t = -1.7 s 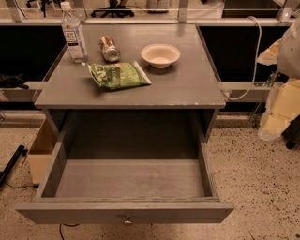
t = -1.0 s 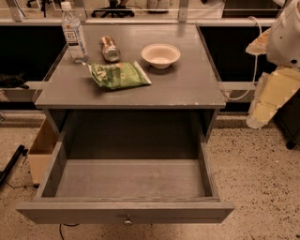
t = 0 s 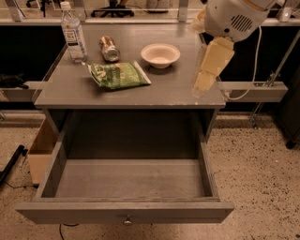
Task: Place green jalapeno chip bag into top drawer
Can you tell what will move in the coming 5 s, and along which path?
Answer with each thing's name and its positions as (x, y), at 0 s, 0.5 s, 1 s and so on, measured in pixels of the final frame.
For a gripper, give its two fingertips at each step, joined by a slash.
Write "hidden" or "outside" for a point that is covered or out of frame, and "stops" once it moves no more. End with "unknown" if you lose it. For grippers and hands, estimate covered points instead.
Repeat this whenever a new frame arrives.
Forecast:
robot gripper with yellow fingers: (198, 94)/(189, 29) (191, 91)/(188, 30) (169, 85)/(170, 29) (150, 80)/(153, 27) (148, 79)/(155, 28) (144, 74)/(157, 27) (139, 64)/(155, 24) (138, 60)/(155, 23) (137, 67)/(154, 29) (131, 71)/(146, 35) (123, 73)/(136, 38)

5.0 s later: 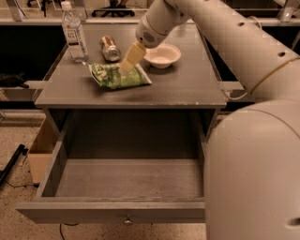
green jalapeno chip bag: (119, 75) (119, 75) (119, 75) (118, 76) (117, 76) (115, 74) (115, 73) (126, 73) (149, 72) (164, 70) (182, 76)
robot gripper with yellow fingers: (123, 73)/(136, 38) (113, 80)/(125, 48) (109, 86)/(120, 54) (109, 88)/(118, 60) (110, 84)/(115, 67) (112, 79)/(113, 72) (112, 77)/(113, 73) (124, 77)/(125, 72) (145, 76)/(147, 71) (161, 74)/(162, 68) (177, 80)/(179, 74)

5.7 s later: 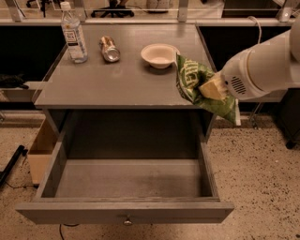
green jalapeno chip bag: (207, 90) (207, 94) (216, 106) (205, 128) (194, 151) (170, 146) (162, 144) (161, 143) (154, 144) (146, 147) (141, 150)
robot gripper with yellow fingers: (200, 92)/(201, 86) (200, 97)/(202, 91) (210, 109)/(212, 103) (200, 132)/(202, 126) (190, 154)/(191, 149) (166, 149)/(168, 144) (158, 148)/(160, 143) (157, 146)/(159, 142) (150, 147)/(152, 142) (142, 149)/(144, 145) (138, 152)/(139, 148)

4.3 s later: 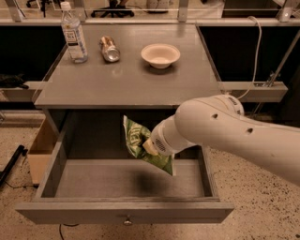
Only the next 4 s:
green jalapeno chip bag: (147, 146) (142, 149) (138, 152) (135, 154) (141, 155) (146, 156) (148, 157) stops
robot gripper with yellow fingers: (144, 149)/(145, 144) (139, 151)/(141, 147) (134, 154)/(136, 150) (131, 156)/(133, 152) (136, 156)/(138, 151) (142, 156)/(143, 152) (144, 158)/(146, 153) (144, 159)/(147, 153) (143, 162)/(148, 151)

